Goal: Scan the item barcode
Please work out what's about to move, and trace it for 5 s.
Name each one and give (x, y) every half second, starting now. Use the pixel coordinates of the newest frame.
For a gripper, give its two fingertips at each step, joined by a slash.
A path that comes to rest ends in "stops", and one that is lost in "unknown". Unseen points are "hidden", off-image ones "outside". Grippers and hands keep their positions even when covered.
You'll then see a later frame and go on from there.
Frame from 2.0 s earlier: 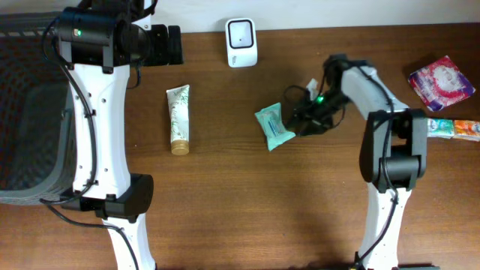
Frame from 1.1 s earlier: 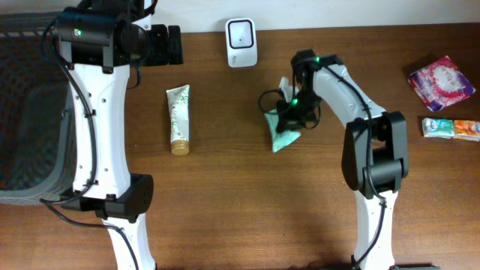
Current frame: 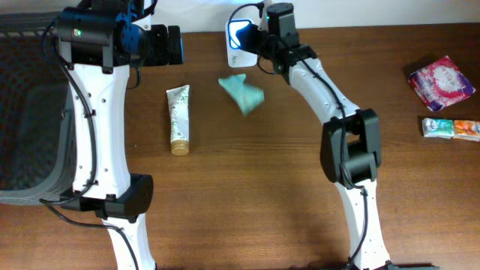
teal wipes packet: (242, 93) (244, 99) (247, 104) (277, 113) (342, 127) (341, 127) (360, 127) (409, 129) stops
robot's left gripper: (130, 57)/(177, 51) (130, 57)/(177, 51) (130, 57)/(177, 51) (130, 57)/(177, 51) (130, 57)/(177, 51) (130, 57)/(177, 51) (130, 57)/(177, 51) (130, 57)/(177, 51) (130, 57)/(177, 51) (130, 57)/(177, 51) (153, 66)/(197, 61)
robot's right gripper: (239, 32)/(241, 33) (241, 78)/(264, 78) (240, 102)/(256, 102) (284, 105)/(284, 105) (378, 104)/(391, 108) (333, 129)/(353, 140) (350, 109)/(350, 109) (425, 118)/(436, 130) (343, 74)/(363, 93) (340, 90)/(373, 99) (341, 90)/(373, 99)

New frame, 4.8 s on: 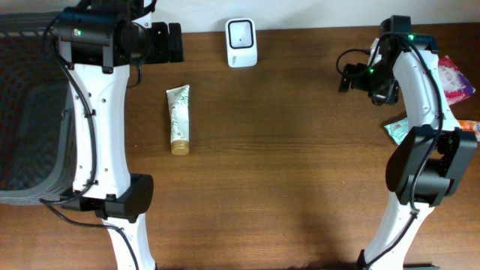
white tube with gold cap: (179, 119) (179, 119) (179, 119) (179, 119) (179, 119) (176, 120) (172, 121) (191, 116) (228, 119) (234, 129) (229, 128)
robot's left gripper: (132, 54)/(178, 48) (160, 97)/(201, 94) (165, 105)/(202, 102) (164, 105)/(200, 103) (162, 115)/(197, 115) (159, 121)/(186, 121) (168, 124)/(176, 124) (190, 107)/(195, 107) (231, 124)/(234, 123) (222, 132)/(238, 129) (180, 87)/(212, 78)

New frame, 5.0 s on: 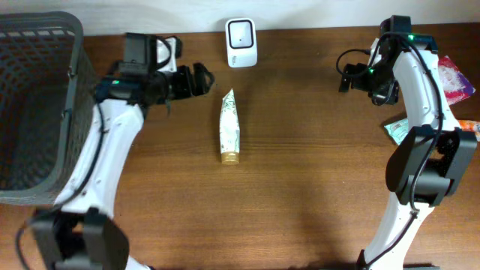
white tube with gold cap: (229, 128) (229, 128) (230, 128) (232, 128) (235, 129) (238, 130) stops
robot's left gripper: (180, 87)/(212, 78) (144, 96)/(177, 84) (214, 114)/(250, 116) (215, 130)/(240, 132) (228, 133)/(232, 133) (242, 140)/(257, 137) (188, 96)/(220, 91) (147, 92)/(183, 87) (143, 92)/(179, 87) stops
robot's right gripper: (341, 90)/(373, 99) (341, 90)/(373, 99) (341, 90)/(373, 99) (341, 90)/(373, 99) (341, 90)/(373, 99) (341, 90)/(373, 99) (341, 90)/(373, 99) (316, 78)/(341, 95) (268, 120)/(297, 127) (263, 123)/(293, 129) (260, 125)/(289, 132)

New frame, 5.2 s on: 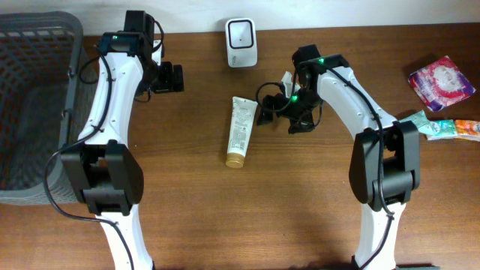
white tube with gold cap: (241, 130) (241, 130) (241, 130) (235, 131) (229, 110) (223, 101) (210, 118) (212, 118) (231, 118) (262, 118) (273, 117)
robot's right gripper: (259, 124)/(287, 131) (253, 121)/(277, 127) (234, 130)/(251, 137) (237, 132)/(243, 134) (233, 112)/(233, 112) (238, 69)/(238, 69) (224, 91)/(248, 89) (212, 127)/(228, 123) (268, 120)/(286, 119) (259, 122)/(279, 112) (275, 125)/(278, 123)

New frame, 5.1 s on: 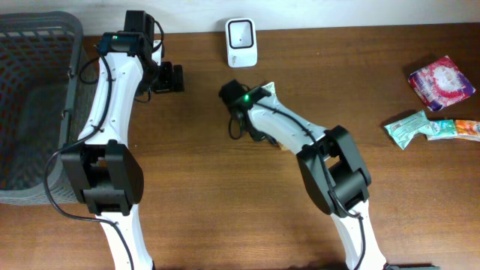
white tube with gold cap: (275, 117) (265, 119) (287, 120) (299, 121) (292, 115) (260, 82) (251, 58) (241, 56) (254, 80) (266, 103) (276, 122)
robot's right gripper: (276, 124)/(277, 124) (267, 123)/(268, 124) (292, 108)/(315, 115) (287, 116)/(311, 110) (298, 124)/(302, 123) (251, 78)/(252, 78) (248, 64)/(249, 64) (229, 54)/(229, 53) (251, 76)/(252, 76) (299, 121)/(302, 121) (254, 108)/(287, 103)

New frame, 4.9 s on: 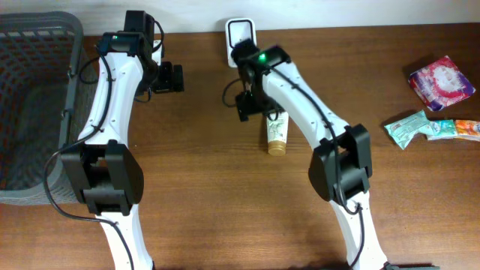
white tube with gold cap: (276, 122) (274, 122) (272, 122) (263, 83) (253, 45) (267, 23) (376, 70) (463, 114) (462, 141) (456, 150) hidden
small orange pack: (467, 130) (467, 130) (467, 130) (467, 130) (467, 130) (467, 130) (467, 130) (467, 129) (467, 125) (467, 119) (467, 118)
robot's right gripper: (249, 117)/(278, 111) (267, 119)/(298, 118) (266, 120)/(281, 119) (266, 120)/(266, 120) (249, 37)/(249, 37) (241, 18)/(241, 18) (353, 29)/(353, 30) outside (464, 132)/(470, 145) outside (395, 134)/(429, 165)

